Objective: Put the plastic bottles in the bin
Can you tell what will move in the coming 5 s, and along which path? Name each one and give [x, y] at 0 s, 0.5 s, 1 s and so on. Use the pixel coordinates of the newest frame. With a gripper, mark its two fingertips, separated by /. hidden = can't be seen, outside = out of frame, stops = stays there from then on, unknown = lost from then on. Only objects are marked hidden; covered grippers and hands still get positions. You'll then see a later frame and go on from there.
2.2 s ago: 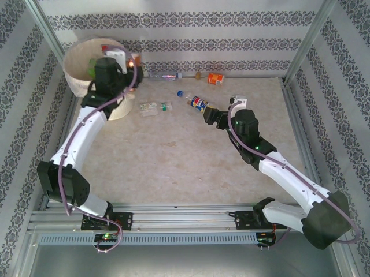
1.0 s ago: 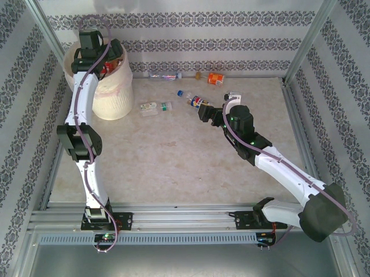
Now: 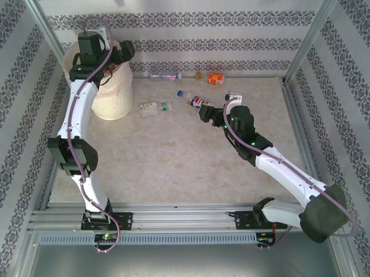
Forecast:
clear bottle with green label: [156, 108] [156, 108] [156, 108] [154, 108] [153, 108] [153, 111] [155, 113] [155, 112] [156, 110] [149, 88] [135, 66]
robot's left gripper: [111, 53]/[130, 47] [148, 60]/[166, 71] [155, 84]/[169, 95] [152, 95]/[167, 104] [147, 106]/[163, 110] [146, 119]/[164, 119] [146, 119]/[163, 121] [149, 116]/[159, 118] [150, 113]/[159, 114] [150, 94]/[160, 94] [133, 70]/[143, 70]
robot's right gripper: [204, 105]/[223, 106] [204, 105]/[224, 106] [206, 105]/[226, 107] [209, 106]/[229, 107] [209, 108]/[229, 109] [209, 108]/[229, 110] [208, 109]/[229, 110] [208, 109]/[228, 110] [200, 113]/[220, 111] [191, 113]/[210, 109] [179, 108]/[197, 102]

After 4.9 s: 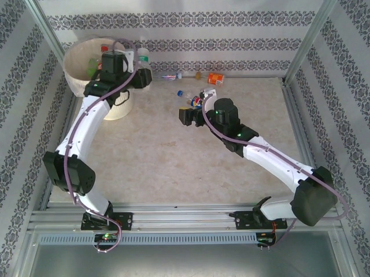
clear bottle with green label: [143, 70] [110, 53] [96, 54] [91, 66] hidden hidden hidden [91, 72] stops
robot's left gripper: [138, 75]/[149, 75] [102, 54]/[112, 51] [85, 53]/[97, 53] [68, 50]/[91, 54] [75, 51]/[97, 52] [101, 52]/[123, 50] [125, 76]/[143, 70] [131, 92]/[148, 84] [129, 95]/[146, 87] [129, 99]/[146, 91] [137, 99]/[152, 91]
robot's right gripper: [181, 109]/[199, 103] [177, 107]/[196, 101] [178, 107]/[197, 100] [180, 107]/[199, 101] [181, 107]/[201, 101] [197, 103]/[217, 100] [208, 109]/[227, 105] [206, 107]/[222, 99] [202, 120]/[213, 110] [201, 120]/[209, 114] [203, 116]/[212, 110]

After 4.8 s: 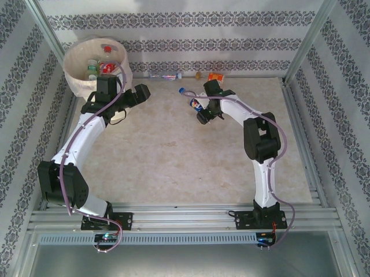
Pepsi bottle with blue cap: [195, 104] [188, 104] [181, 103] [176, 103] [175, 103] [170, 100] [151, 83] [118, 55] [101, 47] [97, 56] [94, 63]
robot's left gripper: [131, 100]/[148, 92] [149, 98]/[160, 91] [170, 103]/[182, 98] [172, 105]/[183, 100] [175, 104]/[182, 100] [170, 100]/[177, 97] [152, 82]/[160, 79] [118, 55]/[131, 53] [78, 37]/[93, 35] [77, 47]/[90, 47] [78, 47]/[99, 46]
robot's right gripper: [203, 119]/[211, 113] [197, 114]/[207, 111] [177, 123]/[186, 121] [172, 123]/[181, 121] [168, 125]/[181, 121] [182, 112]/[197, 105] [202, 104]/[220, 101] [206, 99]/[224, 97] [204, 99]/[222, 97] [202, 99]/[219, 97] [200, 98]/[217, 96]

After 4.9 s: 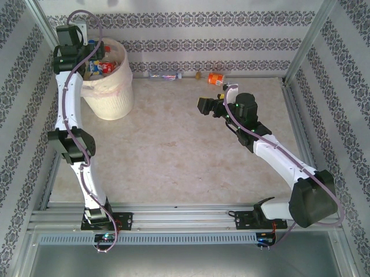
orange-labelled bottle: [212, 78] [212, 78] [212, 78] [212, 78] [211, 78] [211, 78] [211, 78] [203, 80] [193, 82] [184, 81] [183, 82]
robot's left gripper: [76, 46]/[98, 46] [89, 56]/[107, 53] [99, 57]/[115, 54] [97, 47]/[114, 42] [126, 68]/[141, 62] [131, 78]/[147, 72] [135, 83]/[151, 78] [159, 94]/[174, 90] [161, 100]/[177, 93] [161, 101]/[177, 93] [165, 90]/[180, 87]
robot's right gripper: [200, 98]/[218, 96] [199, 99]/[216, 97] [200, 99]/[217, 98] [214, 86]/[232, 89] [216, 77]/[232, 77] [218, 71]/[230, 76] [217, 73]/[226, 81] [213, 76]/[218, 82] [194, 87]/[199, 91] [193, 84]/[203, 91] [194, 79]/[205, 91]

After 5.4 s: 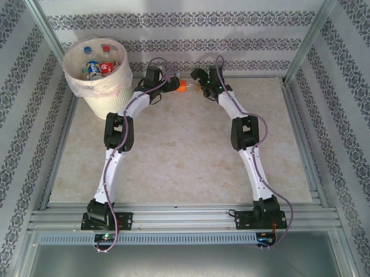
orange-labelled bottle: [184, 86] [180, 92] [178, 97] [178, 100] [177, 99] [175, 94] [173, 89] [161, 75] [100, 53] hidden [80, 68]
robot's left gripper: [161, 86]/[176, 82] [161, 94]/[175, 87] [160, 104]/[173, 93] [168, 106]/[182, 100] [173, 110]/[187, 111] [172, 111]/[181, 112] [169, 113]/[177, 114] [157, 93]/[166, 93] [102, 72]/[112, 71] [75, 75]/[84, 72] [68, 70]/[85, 63]
robot's right gripper: [194, 74]/[203, 86] [187, 76]/[195, 87] [175, 87]/[182, 99] [182, 86]/[186, 99] [196, 86]/[201, 99] [214, 91]/[222, 104] [214, 98]/[227, 105] [205, 94]/[220, 98] [201, 90]/[217, 94] stops

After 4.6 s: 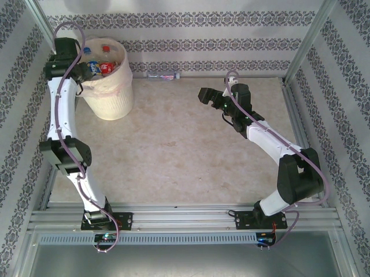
robot's left gripper: [74, 78]/[84, 74] [71, 70]/[88, 63] [82, 72]/[98, 64] [87, 69]/[104, 58] [126, 64]/[146, 58] [155, 80]/[174, 75] [164, 80]/[180, 74] [158, 79]/[173, 73] [143, 77]/[157, 70] [141, 76]/[155, 70] [137, 75]/[152, 69]
robot's right gripper: [201, 91]/[217, 95] [202, 90]/[217, 95] [202, 91]/[217, 95] [203, 93]/[219, 98] [215, 92]/[231, 98] [210, 91]/[225, 99] [199, 71]/[209, 81] [189, 61]/[197, 71] [185, 62]/[193, 72] [183, 63]/[191, 73] [182, 65]/[190, 74]

